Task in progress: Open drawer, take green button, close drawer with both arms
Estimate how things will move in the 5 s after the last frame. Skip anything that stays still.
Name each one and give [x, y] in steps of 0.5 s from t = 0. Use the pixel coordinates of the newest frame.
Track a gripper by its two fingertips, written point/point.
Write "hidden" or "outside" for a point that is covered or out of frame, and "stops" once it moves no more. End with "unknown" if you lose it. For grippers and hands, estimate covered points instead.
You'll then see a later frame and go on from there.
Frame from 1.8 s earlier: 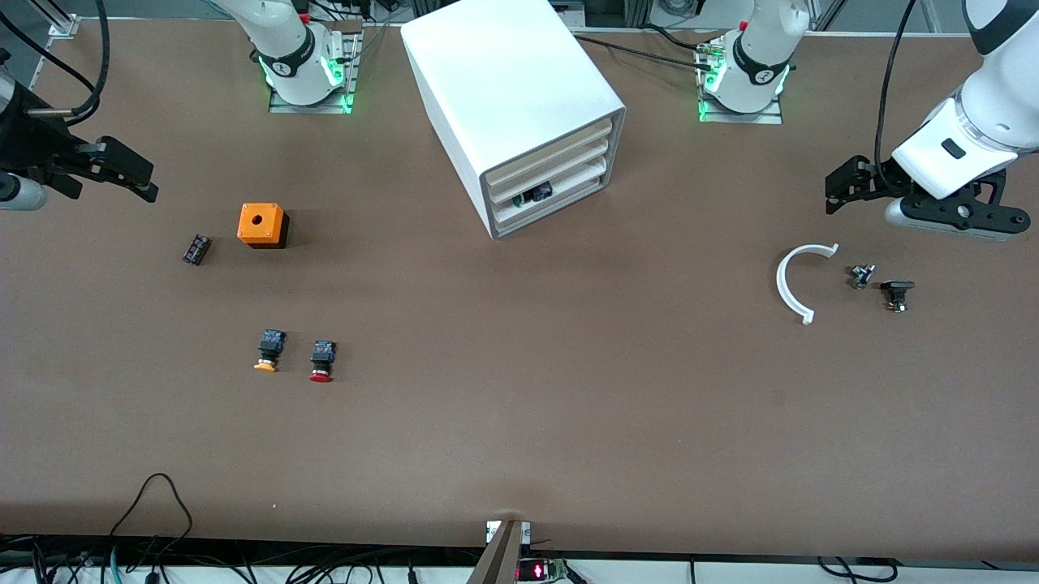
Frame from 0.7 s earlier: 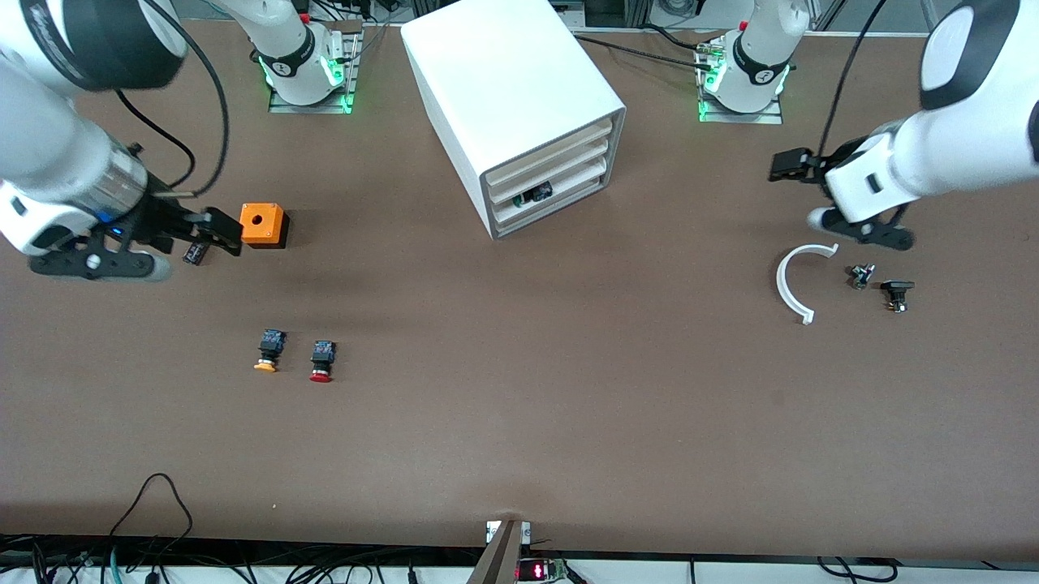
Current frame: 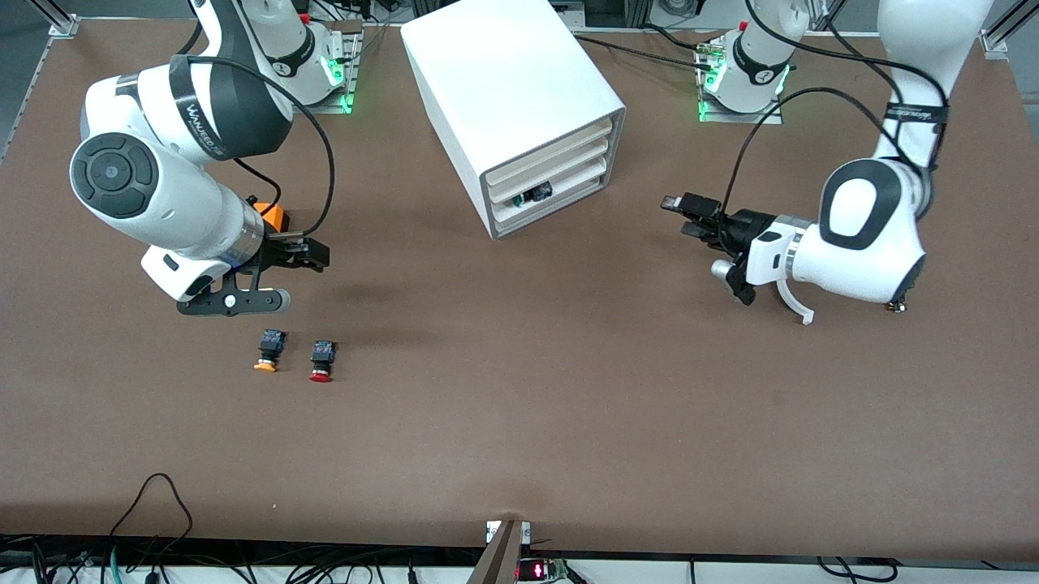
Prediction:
white drawer: [528, 165] [528, 165] [528, 165] [528, 165] [528, 166] [542, 181] [562, 208] [576, 227] stops
green push button: [532, 195] [532, 195] [532, 195] [532, 195] [533, 195] [547, 219] [567, 251] [580, 272] stops
robot's left gripper: [661, 203]/[679, 227] [621, 192]/[627, 213] [592, 190]/[595, 205] [578, 180]/[580, 192] [568, 176]/[568, 179] [581, 197]/[581, 200] [615, 242]/[616, 244] [622, 252]/[625, 258] [657, 251]/[665, 270] [710, 238]/[730, 260] [755, 239]/[788, 263]
robot's right gripper: [262, 269]/[319, 267] [292, 294]/[347, 298] [367, 288]/[418, 305] [398, 279]/[439, 311] [425, 269]/[464, 305] [449, 264]/[485, 302] [487, 257]/[519, 296] [536, 250]/[560, 290] [571, 251]/[592, 288] [579, 253]/[597, 289] [584, 262]/[596, 285]

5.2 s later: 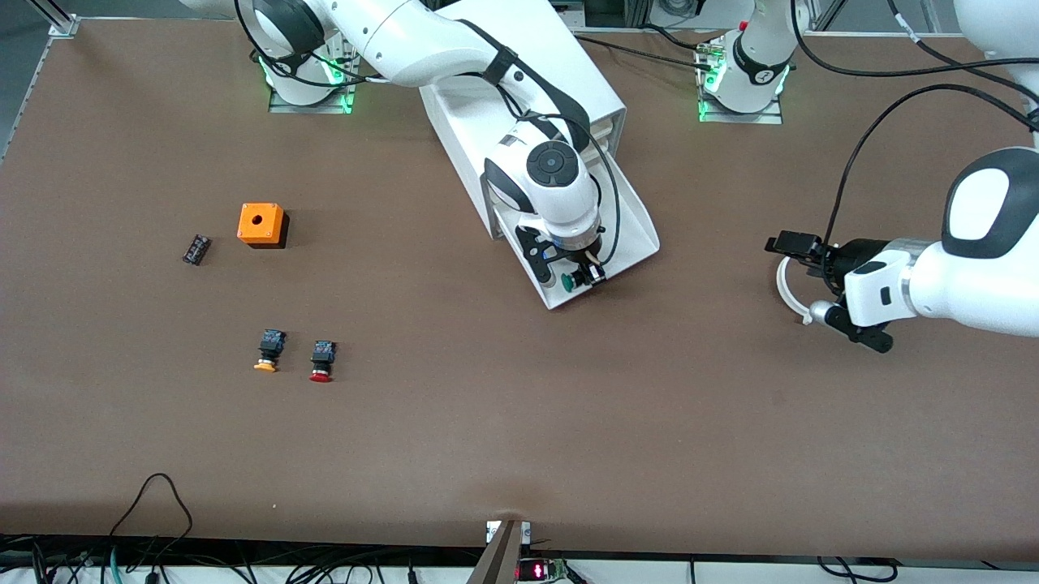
white drawer: [578, 229] [578, 229] [578, 229] [578, 229] [578, 229] [578, 229] [578, 229] [578, 229] [575, 225] [565, 215] [551, 195]
green push button: [581, 274] [571, 280] [520, 300] [433, 334] [387, 354] stops
robot's left gripper: [769, 245]/[807, 267] [805, 246]/[857, 269] [799, 249]/[856, 266] [829, 235]/[887, 245] [835, 246]/[891, 253] [776, 268]/[826, 273] [701, 291]/[748, 289] [662, 305]/[704, 296] [624, 291]/[663, 277] [594, 275]/[632, 256] [579, 248]/[617, 230]
robot's right gripper: [587, 266]/[595, 281] [581, 261]/[591, 277] [539, 279]/[555, 292] [432, 314]/[453, 320] [361, 348]/[381, 349] [373, 351]/[391, 351] [351, 357]/[386, 358] [257, 361]/[303, 364] [183, 322]/[235, 324] [132, 263]/[191, 265] [87, 211]/[152, 216]

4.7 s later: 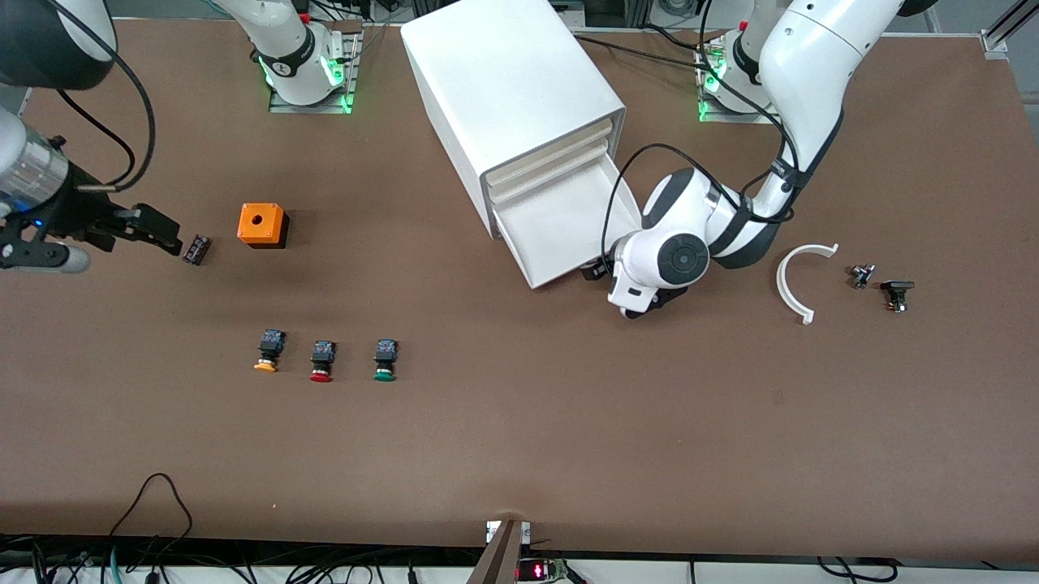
white drawer: [562, 211] [544, 184] [538, 177] [532, 170] stops
robot's left gripper: [590, 265]/[628, 246] [571, 236]/[609, 220] [555, 216]/[593, 201] [549, 205]/[588, 191] [547, 199]/[586, 186] [549, 198]/[588, 185] [579, 230]/[622, 216] [591, 239]/[637, 227] [648, 247]/[699, 244] [759, 248]/[819, 255] [847, 244]/[915, 257]
robot's right gripper: [114, 246]/[176, 249] [92, 194]/[159, 197] [109, 196]/[174, 198] [109, 188]/[174, 193] [109, 189]/[175, 194] [119, 193]/[185, 195] stops

